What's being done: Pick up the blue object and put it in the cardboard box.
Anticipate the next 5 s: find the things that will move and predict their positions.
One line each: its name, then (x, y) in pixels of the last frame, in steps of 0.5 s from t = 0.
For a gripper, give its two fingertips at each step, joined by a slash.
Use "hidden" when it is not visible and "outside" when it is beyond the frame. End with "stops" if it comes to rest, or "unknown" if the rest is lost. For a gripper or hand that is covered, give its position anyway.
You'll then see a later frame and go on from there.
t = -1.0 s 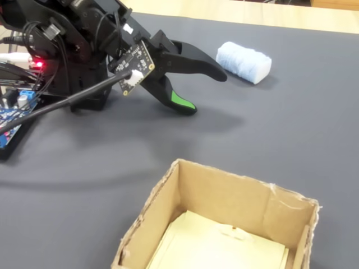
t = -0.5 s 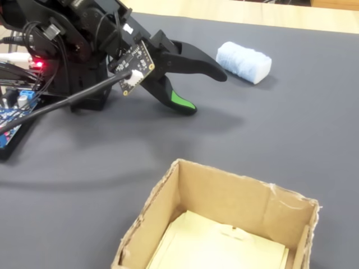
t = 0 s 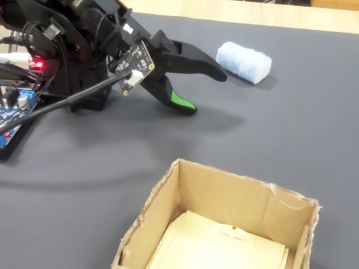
light blue yarn-wrapped foam block: (244, 62) (244, 62) (244, 62) (244, 62) (244, 62) (244, 62) (244, 62) (244, 62) (244, 62) (246, 60) (251, 55)
gripper: (216, 90)/(195, 108) (216, 90)/(195, 108) (216, 90)/(195, 108) (216, 90)/(194, 108) (219, 86)/(197, 104) (224, 66)/(204, 88) (215, 42)/(200, 68) (214, 37)/(198, 61) (243, 29)/(226, 50) (242, 53)/(231, 67) (258, 41)/(248, 53)

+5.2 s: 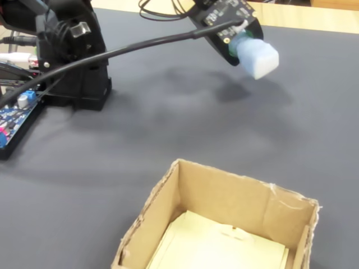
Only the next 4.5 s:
light blue yarn-wrapped foam block: (253, 53) (246, 58) (240, 66) (241, 113) (246, 189) (249, 250) stops
gripper: (259, 40)/(247, 52) (257, 38)/(244, 52) (245, 83)/(235, 90) (280, 108)/(271, 116) (239, 219)/(228, 208) (303, 156)/(272, 165) (345, 25)/(305, 65) (280, 36)/(255, 67) (241, 69)/(219, 92) (219, 89)/(198, 107)

